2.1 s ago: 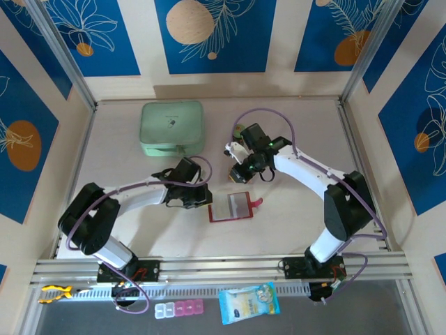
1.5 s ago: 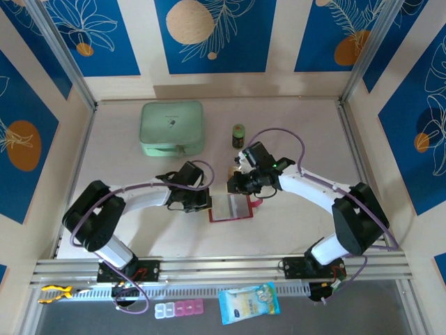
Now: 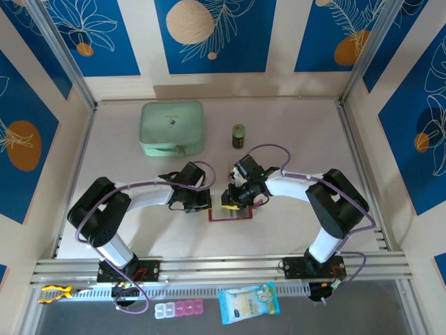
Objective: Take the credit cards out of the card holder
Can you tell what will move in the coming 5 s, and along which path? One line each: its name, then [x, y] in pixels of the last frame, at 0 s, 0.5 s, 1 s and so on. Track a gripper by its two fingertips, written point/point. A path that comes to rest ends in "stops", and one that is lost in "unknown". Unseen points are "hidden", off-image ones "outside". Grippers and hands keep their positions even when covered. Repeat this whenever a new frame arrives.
robot's left gripper: [210, 208]/[210, 208] [210, 208]/[210, 208] [209, 208]/[209, 208] [211, 205]/[215, 204] [216, 207]/[221, 206] [219, 207]/[221, 206] [224, 202]/[228, 201] [234, 200]/[242, 198] [236, 202]/[244, 200] [226, 203]/[232, 201] [217, 207]/[219, 206]
robot's right gripper: [223, 205]/[228, 206] [226, 205]/[230, 206] [228, 205]/[233, 206] [229, 205]/[233, 206] [229, 206]/[232, 206] [229, 205]/[232, 206] [235, 197]/[238, 198] [245, 191]/[249, 192] [247, 192]/[251, 193] [242, 197]/[245, 198] [231, 206]/[234, 207]

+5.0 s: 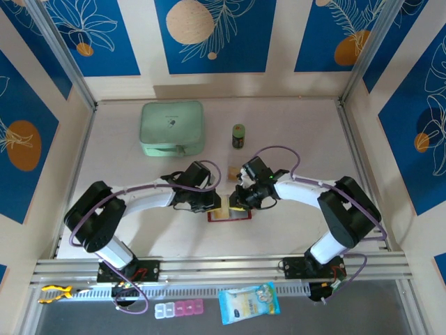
robot's left gripper: [217, 207]/[219, 206] [215, 208]/[216, 208] [212, 210]/[212, 210] [211, 211]/[211, 211] [211, 211]/[211, 211] [211, 211]/[211, 211] [212, 211]/[212, 211] [212, 210]/[212, 210] [212, 210]/[212, 210] [215, 207]/[215, 207] [216, 208]/[216, 208]

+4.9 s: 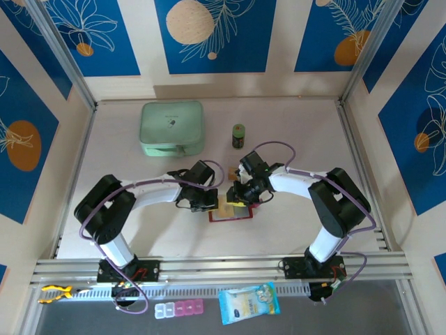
gold credit card: [226, 207] [226, 207] [226, 207] [226, 207] [226, 207] [226, 207] [234, 205] [237, 202] [236, 204] [237, 204] [237, 196]
robot's right gripper: [229, 202]/[235, 203] [229, 203]/[234, 204] [230, 200]/[235, 201] [230, 202]/[235, 204] [229, 203]/[233, 205] [231, 203]/[233, 204] [239, 202]/[240, 202] [240, 198]/[241, 198] [239, 201]/[241, 202] [240, 202]/[241, 202] [241, 196]/[241, 196]

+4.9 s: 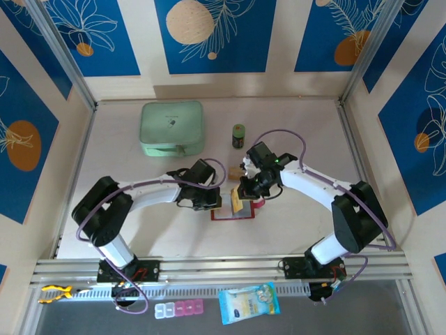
gold credit card: [237, 200] [239, 181] [240, 173] [241, 167] [241, 170] [241, 172] stops
robot's left gripper: [219, 207]/[220, 206] [210, 195]/[210, 195] [205, 187]/[206, 187] [206, 183]/[207, 183] [206, 182]/[207, 182] [207, 183]/[208, 183] [212, 188]/[212, 188] [214, 197]/[214, 197] [213, 206]/[213, 206] [212, 208]/[212, 208] [211, 209]/[211, 209]
robot's right gripper: [241, 198]/[241, 198] [244, 182]/[245, 182] [245, 170]/[245, 170] [246, 165]/[246, 165] [247, 167]/[247, 167] [247, 170]/[247, 167] [236, 163]/[238, 161] [226, 184]/[228, 183] [230, 194]/[232, 195] [227, 198]/[232, 199] [226, 202]/[230, 203]

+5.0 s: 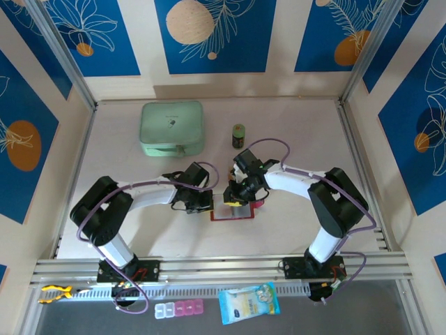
robot's left gripper: [211, 209]/[211, 209] [211, 209]/[211, 209] [211, 209]/[211, 209] [211, 209]/[211, 209] [210, 209]/[210, 209] [218, 203]/[222, 202] [220, 205]/[224, 204] [221, 206]/[224, 205] [223, 205]/[225, 205] [226, 202]/[230, 201] [239, 201]/[245, 199]
robot's right gripper: [226, 202]/[231, 203] [224, 205]/[228, 206] [226, 205]/[230, 206] [230, 205]/[234, 206] [231, 206]/[235, 206] [232, 205]/[235, 206] [232, 206]/[235, 207] [233, 206]/[235, 207] [233, 205]/[236, 206] [238, 195]/[242, 197] [248, 193]/[252, 195]

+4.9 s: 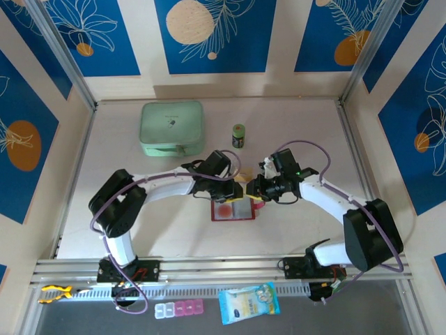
robot's left gripper: [236, 200]/[242, 198] [241, 202]/[247, 200] [235, 203]/[242, 202] [217, 209]/[224, 207] [213, 208]/[218, 206] [215, 207]/[216, 206] [214, 209]/[214, 208] [213, 209]/[214, 209] [213, 209]/[213, 209] [212, 210]/[212, 210] [214, 206]/[214, 206]
robot's right gripper: [246, 193]/[250, 195] [251, 195]/[255, 197] [246, 199]/[251, 201] [234, 205]/[239, 206] [230, 204]/[234, 205] stops

